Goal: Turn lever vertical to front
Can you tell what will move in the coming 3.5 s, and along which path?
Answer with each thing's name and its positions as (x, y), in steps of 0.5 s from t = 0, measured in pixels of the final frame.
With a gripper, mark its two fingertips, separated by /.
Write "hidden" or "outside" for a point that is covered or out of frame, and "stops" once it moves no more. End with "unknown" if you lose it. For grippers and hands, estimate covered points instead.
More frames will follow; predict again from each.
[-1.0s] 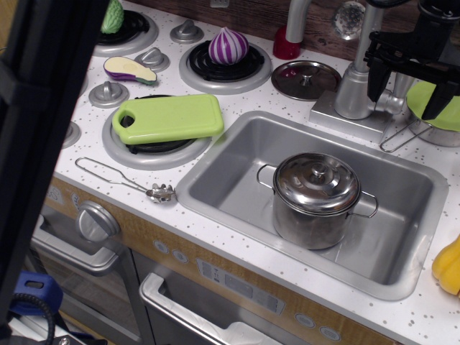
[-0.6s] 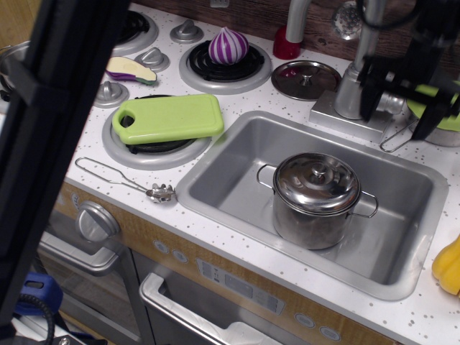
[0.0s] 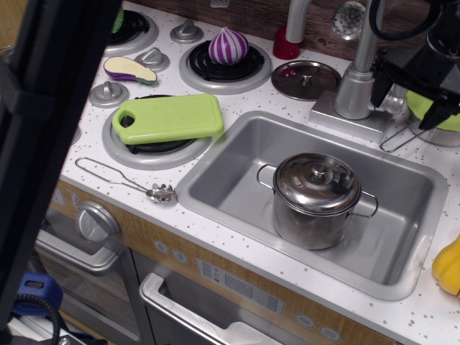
silver faucet lever: (400, 86) (400, 86) (400, 86) (400, 86) (399, 86) (394, 96) (390, 110) (389, 114)
black robot gripper: (375, 106)/(423, 129) (382, 84)/(429, 108) (385, 66)/(431, 91) (386, 71)/(424, 93) (391, 75)/(417, 88) (379, 107)/(406, 116) (374, 127)/(400, 134) (369, 132)/(413, 145)

